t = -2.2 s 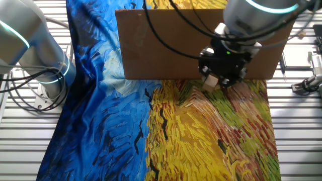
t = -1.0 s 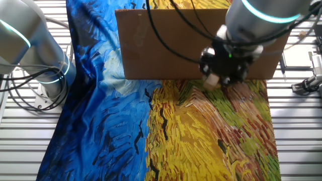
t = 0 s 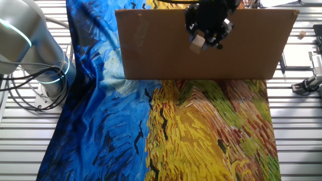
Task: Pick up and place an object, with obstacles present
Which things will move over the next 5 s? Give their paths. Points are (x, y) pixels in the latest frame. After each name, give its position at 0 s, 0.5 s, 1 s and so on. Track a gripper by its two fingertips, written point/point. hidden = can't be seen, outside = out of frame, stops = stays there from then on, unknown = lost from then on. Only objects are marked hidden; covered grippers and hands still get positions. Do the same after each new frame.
small wooden block: (197, 44) (198, 43) (197, 40) (197, 21) (191, 4) (190, 0) (190, 0) hidden hidden hidden hidden
gripper: (194, 41)/(202, 46) (194, 40)/(202, 45) (194, 39)/(202, 44) (192, 12)/(200, 17) outside outside outside outside outside outside outside

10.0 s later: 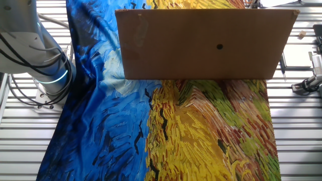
gripper: outside outside outside outside outside/(187, 0) outside/(186, 2) outside/(185, 2) (179, 0)/(185, 2) outside/(185, 2) (180, 3)/(186, 6) (181, 10)/(187, 12)

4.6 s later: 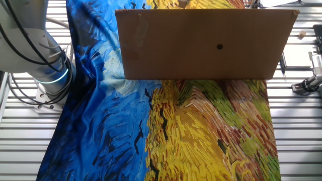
small wooden block: (183, 3) (184, 5) (185, 7) (186, 8) stops
gripper: (180, 3)/(186, 6) (182, 10)/(187, 12) (183, 11)/(188, 13) (183, 11)/(189, 13) (183, 11)/(189, 13) (183, 12)/(189, 14) (183, 12)/(189, 14) (183, 13)/(189, 15) (183, 13)/(190, 15) (180, 10)/(191, 14) (181, 10)/(192, 14)

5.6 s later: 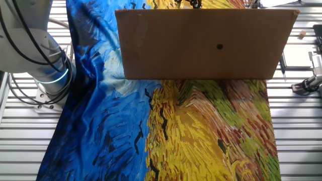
gripper: (181, 10)/(192, 14) (181, 10)/(192, 14) (179, 2)/(192, 7) outside outside outside outside outside outside stops

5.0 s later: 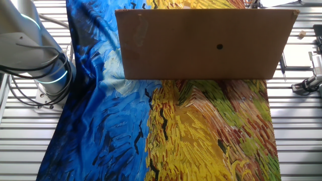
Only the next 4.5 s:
gripper: outside outside outside (182, 8)/(182, 8) (183, 7)/(183, 7) (183, 7)/(183, 7) (187, 20)/(187, 20) (199, 45)/(199, 45) stops

